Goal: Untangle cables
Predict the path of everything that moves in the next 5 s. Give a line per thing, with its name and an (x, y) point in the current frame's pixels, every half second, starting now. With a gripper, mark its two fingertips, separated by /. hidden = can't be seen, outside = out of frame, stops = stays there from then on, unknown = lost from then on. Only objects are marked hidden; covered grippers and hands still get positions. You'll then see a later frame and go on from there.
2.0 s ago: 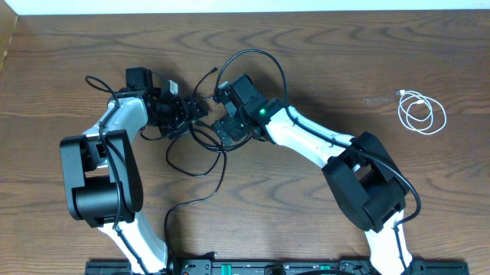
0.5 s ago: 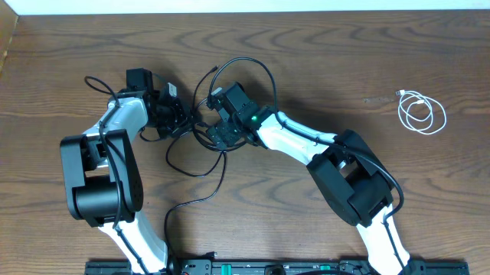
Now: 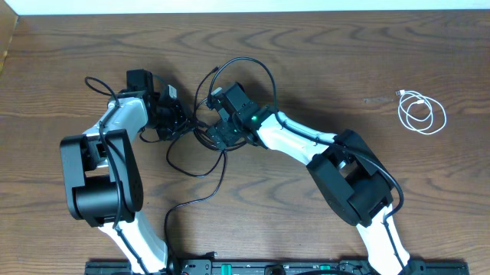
robot's left gripper: (195, 124)/(196, 124) (195, 124)/(196, 124) (195, 124)/(196, 123) (196, 124)/(197, 123) (196, 124)/(197, 123) (197, 122)/(197, 121) (189, 119)/(189, 118) (192, 117)/(192, 116) (199, 116)/(199, 115) stops
robot's right gripper: (211, 135)/(236, 115) (211, 105)/(213, 103) (211, 105)/(211, 105) (209, 110)/(209, 110) (204, 128)/(204, 128) (203, 131)/(206, 126) (208, 125)/(213, 119) (214, 124)/(222, 115) (196, 145)/(202, 134) (194, 150)/(198, 143) (200, 153)/(204, 147)

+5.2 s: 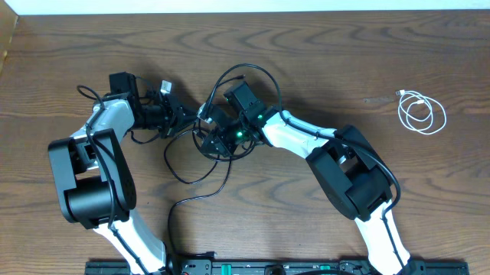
shorter black cable: (222, 131) (222, 132) (221, 132) (221, 132) (225, 132) (227, 132) (229, 132) (230, 131) (232, 130) stops
robot's left gripper: (199, 115)/(200, 114) (199, 115)/(200, 114) (199, 115)/(200, 114) (189, 124)/(191, 121) (198, 131)/(202, 128) (200, 137)/(205, 133) (203, 138)/(208, 134) (206, 139)/(212, 136) (209, 134)/(210, 133) (213, 123)/(213, 122) (214, 122)/(214, 121)
robot's right gripper: (201, 150)/(202, 149) (205, 154)/(208, 151) (205, 155)/(207, 153) (206, 154)/(213, 148) (210, 149)/(217, 145) (210, 150)/(217, 145) (214, 152)/(220, 149) (213, 155)/(217, 153) (212, 153)/(216, 151) (206, 154)/(210, 151) (207, 156)/(209, 154)

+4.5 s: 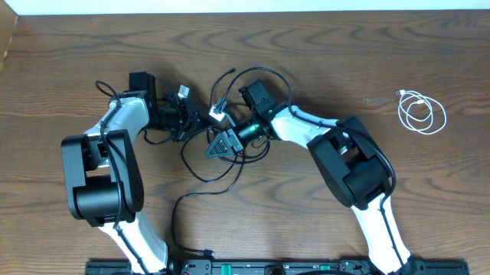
long black cable: (210, 180) (210, 180) (210, 180) (211, 180) (211, 179) (211, 179) (211, 177) (212, 175) (214, 169) (214, 163) (211, 158)
shorter black cable: (234, 130) (235, 130) (235, 131) (235, 132) (234, 136) (234, 129) (232, 120) (231, 110) (228, 105) (225, 99) (222, 95)
robot's left gripper: (213, 123)/(214, 122) (214, 122)/(214, 121) (214, 122)/(214, 121) (202, 131)/(213, 121) (195, 134)/(209, 122) (186, 134)/(204, 115) (186, 128)/(198, 109) (197, 130)/(212, 118) (202, 129)/(214, 121) (195, 127)/(197, 126) (186, 128)/(187, 128)
robot's right gripper: (206, 155)/(209, 152) (207, 156)/(210, 154) (211, 153)/(211, 153) (211, 151)/(211, 151) (203, 128)/(203, 128) (204, 123)/(204, 123) (211, 102)/(211, 102) (208, 89)/(208, 89) (203, 71)/(203, 71) (202, 63)/(202, 63) (202, 47)/(202, 47)

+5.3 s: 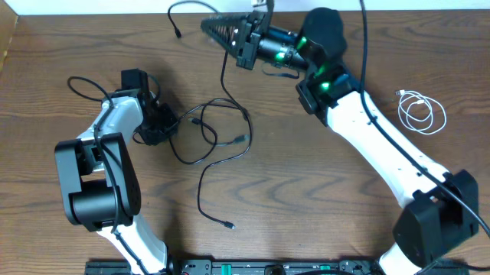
shorter black cable: (220, 93) (248, 86) (277, 83) (296, 103) (303, 126) (303, 128) (303, 129) (301, 126) (300, 121) (295, 118) (291, 103)
robot's right gripper: (205, 26)/(205, 26) outside outside (317, 16)/(317, 16) (325, 59)/(325, 59) (310, 80)/(310, 80) (303, 96)/(304, 96) (289, 105)/(298, 102) (285, 106)/(290, 104) (274, 106)/(274, 106) (271, 81)/(271, 81)

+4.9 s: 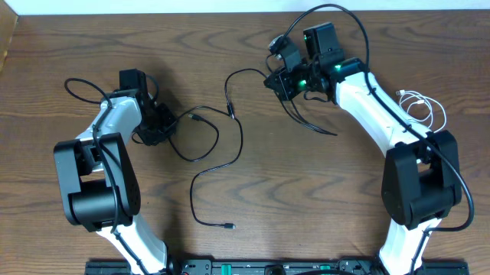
shorter black cable: (288, 103) (308, 103) (320, 112) (326, 112) (330, 101) (333, 92) stops
robot's left gripper: (172, 132)/(173, 131) (172, 132)/(173, 131) (171, 132)/(174, 130) (160, 137)/(185, 117) (160, 137)/(185, 117) (160, 137)/(185, 117) (160, 137)/(185, 117) (160, 137)/(185, 117) (160, 137)/(185, 117) (160, 136)/(184, 116) (170, 131)/(173, 129)
robot's right gripper: (267, 82)/(267, 82) (304, 78)/(304, 78) (327, 77)/(332, 76) (283, 85)/(316, 84) (237, 102)/(269, 94) (211, 124)/(243, 108) (211, 124)/(243, 108) (210, 124)/(242, 108) (213, 125)/(245, 109) (219, 125)/(251, 109) (215, 118)/(246, 102)

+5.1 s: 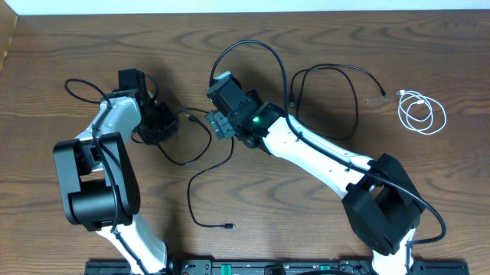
long black cable: (200, 157) (200, 157) (200, 157) (200, 157) (200, 157) (200, 157) (200, 157) (200, 157) (199, 158) (194, 161) (193, 166)
robot's left gripper: (174, 130)/(175, 129) (178, 129)/(179, 128) (178, 129)/(179, 128) (178, 129)/(179, 128) (178, 129)/(179, 128) (178, 129)/(179, 128) (178, 129)/(179, 128) (182, 129)/(183, 128) (179, 135)/(180, 134) (187, 138)/(188, 138) (200, 145)/(201, 144)
robot's right gripper: (217, 117)/(244, 103) (231, 109)/(233, 108) (233, 113)/(237, 111) (236, 113)/(236, 113) (234, 114)/(235, 114) (222, 124)/(237, 117) (221, 128)/(234, 122) (228, 128)/(243, 125) (221, 142)/(230, 142) (214, 147)/(220, 147) (204, 139)/(211, 139)

